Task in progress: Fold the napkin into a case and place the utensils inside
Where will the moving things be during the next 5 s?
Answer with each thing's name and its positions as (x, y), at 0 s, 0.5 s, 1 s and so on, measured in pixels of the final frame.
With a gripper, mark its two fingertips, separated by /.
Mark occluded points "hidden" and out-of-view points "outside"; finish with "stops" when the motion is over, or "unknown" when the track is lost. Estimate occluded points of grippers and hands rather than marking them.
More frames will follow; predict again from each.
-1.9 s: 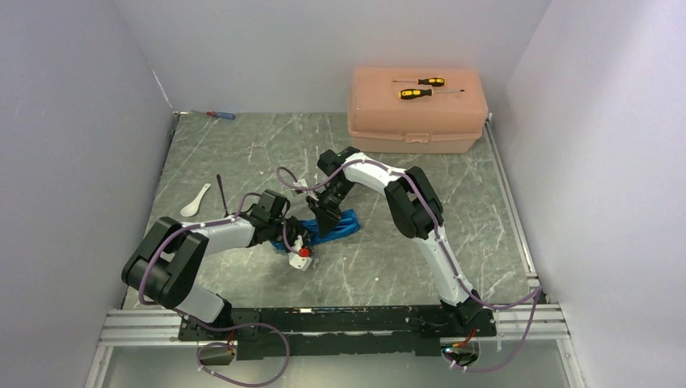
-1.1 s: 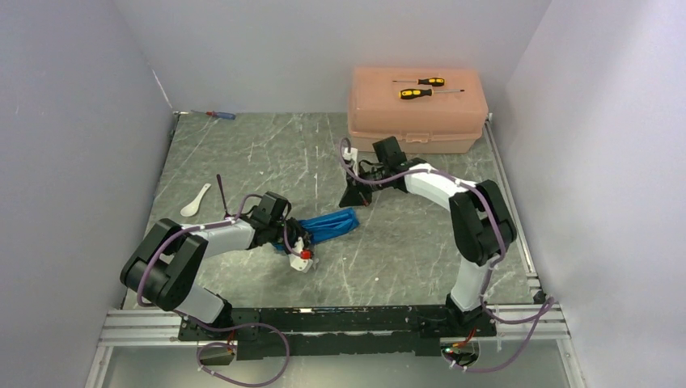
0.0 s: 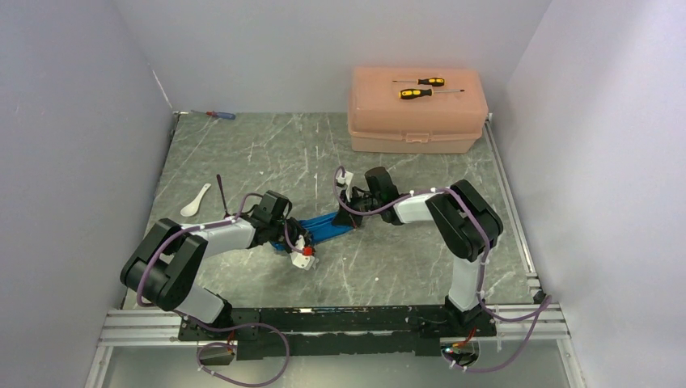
left gripper: (305, 240)/(310, 235) (305, 240)/(310, 235) (305, 240)/(310, 235) (305, 241)/(309, 235) (299, 243)/(304, 238) (288, 245)/(292, 239) (290, 241)/(293, 236) (295, 235)/(296, 229) stops
right gripper: (332, 222)/(336, 225) (332, 220)/(336, 223) (328, 226)/(330, 230) (321, 229)/(324, 233) (314, 225)/(316, 230) (317, 224)/(320, 229) (318, 223)/(322, 229) (318, 222)/(322, 227) (314, 214)/(318, 218) (315, 229)/(318, 233) (304, 225)/(308, 229)

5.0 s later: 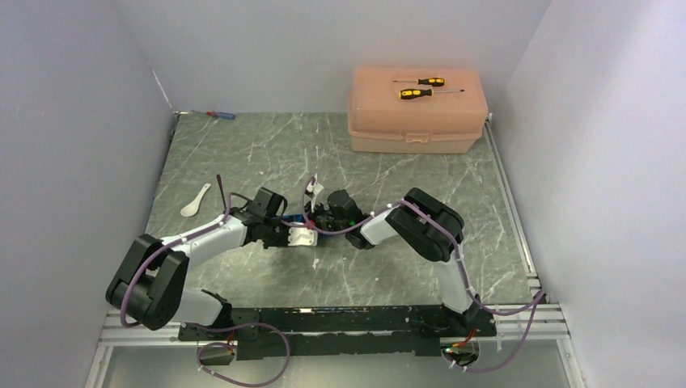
left gripper: (296, 234)/(297, 227) (291, 231)/(291, 225) (288, 226)/(289, 221) (288, 226)/(289, 221) (287, 225)/(288, 220) (285, 225)/(287, 219) (284, 225)/(287, 218) (282, 225)/(286, 218) stops

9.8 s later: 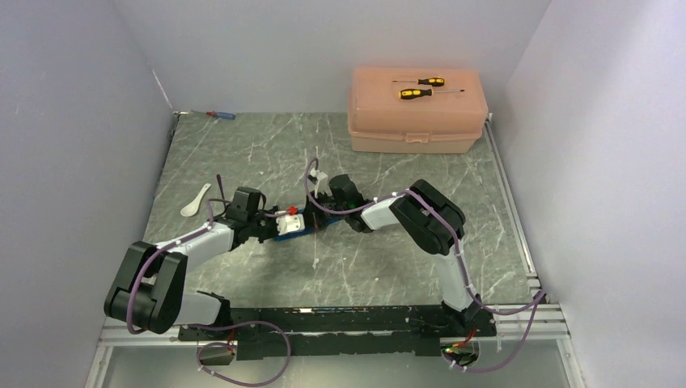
blue napkin: (311, 220) (309, 219) (309, 218) (309, 218) (308, 219) (305, 219) (301, 221) stops
left gripper: (278, 234)/(279, 225) (278, 233)/(279, 224) (279, 233)/(281, 225) (280, 234)/(283, 226) (280, 234)/(283, 226) (279, 231)/(283, 208) (274, 239)/(279, 206) (267, 248)/(277, 221) (264, 245)/(275, 227) (268, 241)/(276, 228) (272, 238)/(278, 229)
right gripper: (304, 223)/(308, 227) (301, 221)/(304, 225) (299, 219)/(302, 224) (297, 219)/(300, 223) (287, 219)/(290, 223) stops

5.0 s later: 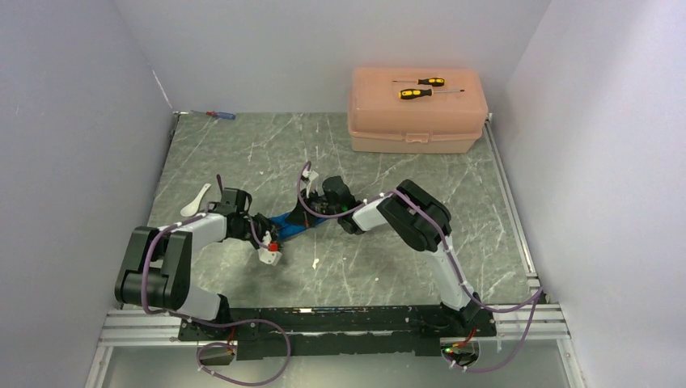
blue napkin: (297, 222) (311, 207) (310, 207) (301, 213) (295, 209) (312, 233) (317, 247) (315, 245) (314, 243) stops
left gripper: (272, 238)/(279, 229) (281, 222)/(284, 216) (279, 215)/(281, 210) (273, 215)/(275, 210) (268, 210)/(270, 205) (272, 213)/(278, 210) (277, 233)/(283, 229) (275, 232)/(281, 229) (274, 231)/(279, 228) (272, 228)/(278, 225) (267, 220)/(274, 218)
right gripper: (286, 219)/(289, 223) (320, 193)/(320, 205) (328, 198)/(327, 211) (318, 213)/(318, 223) (311, 208)/(312, 215) (325, 245)/(330, 248) (332, 252)/(337, 254) (334, 235)/(349, 237) (320, 229)/(334, 231) (300, 235)/(305, 237) (298, 241)/(304, 243)

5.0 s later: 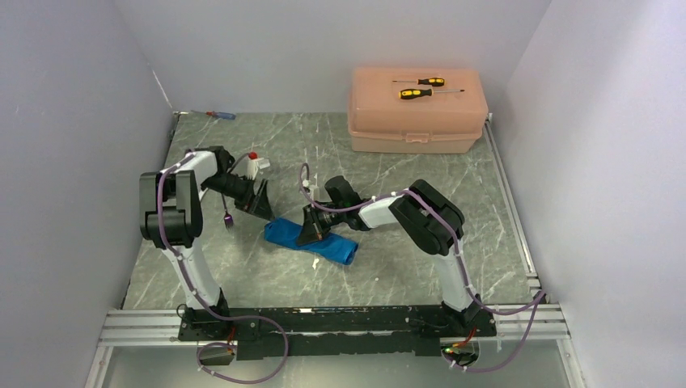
left gripper: (267, 220)/(273, 218) (282, 223)/(287, 221) (281, 232)/(286, 229) (279, 233)/(284, 230) (279, 233)/(285, 230) (281, 234)/(286, 230) (275, 215)/(286, 214) (240, 178)/(259, 176) (196, 186)/(211, 187) (199, 195)/(214, 198) (203, 191)/(211, 193)
right gripper: (298, 241)/(303, 243) (298, 241)/(303, 243) (297, 239)/(302, 242) (313, 245)/(318, 247) (330, 252)/(335, 255) (337, 249)/(342, 251) (332, 240)/(337, 242) (314, 219)/(336, 226) (318, 196)/(333, 204) (326, 197)/(340, 206) (316, 208)/(329, 219)

